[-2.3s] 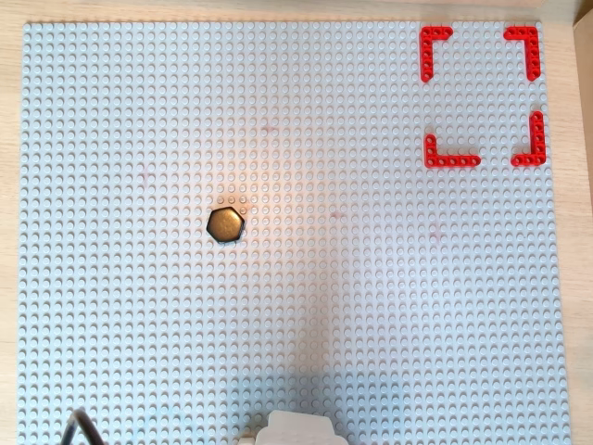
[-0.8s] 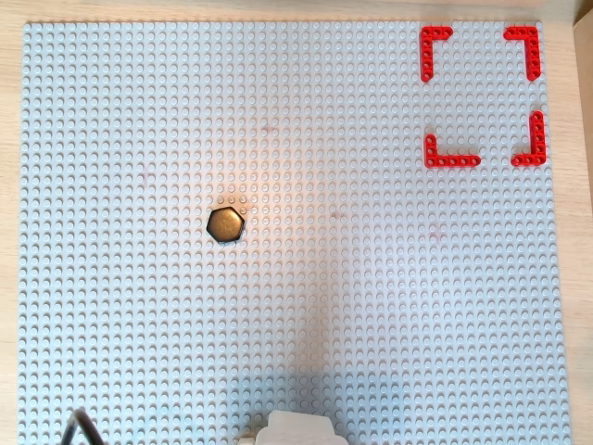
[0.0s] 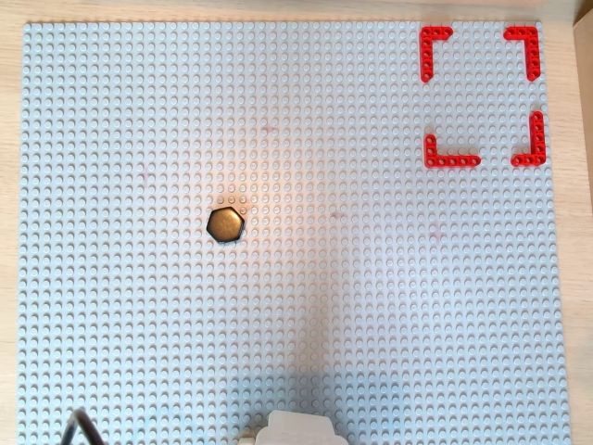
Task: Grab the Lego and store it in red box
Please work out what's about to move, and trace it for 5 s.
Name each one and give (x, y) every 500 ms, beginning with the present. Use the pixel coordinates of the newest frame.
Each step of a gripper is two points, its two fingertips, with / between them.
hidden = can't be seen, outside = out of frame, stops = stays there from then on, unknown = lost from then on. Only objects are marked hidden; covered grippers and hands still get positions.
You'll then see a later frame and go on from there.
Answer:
white robot gripper: outside outside (216, 367)/(249, 367) (158, 267)/(190, 260) (171, 234)/(208, 222) (183, 233)/(227, 218) (196, 231)/(243, 215) (203, 229)/(248, 214) (205, 231)/(248, 216) (208, 231)/(245, 219) (204, 224)/(239, 213)

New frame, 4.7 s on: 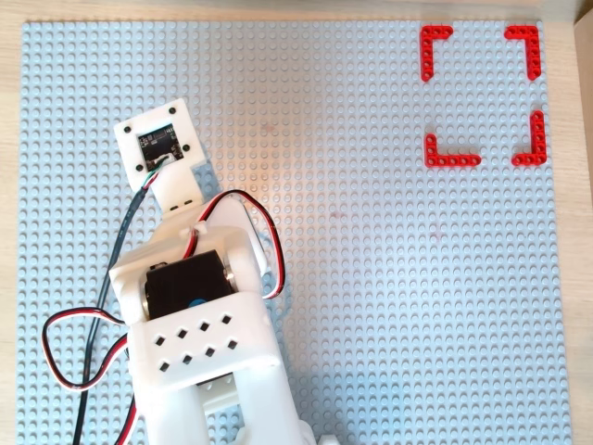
white robot gripper: (209, 231)/(243, 220) (200, 218)/(235, 207) (285, 174)/(327, 172) (344, 148)/(384, 152) (390, 129)/(425, 137) (436, 109)/(467, 122) (439, 107)/(481, 126) (455, 114)/(498, 135) (344, 237)/(382, 251) (277, 311)/(312, 321) outside

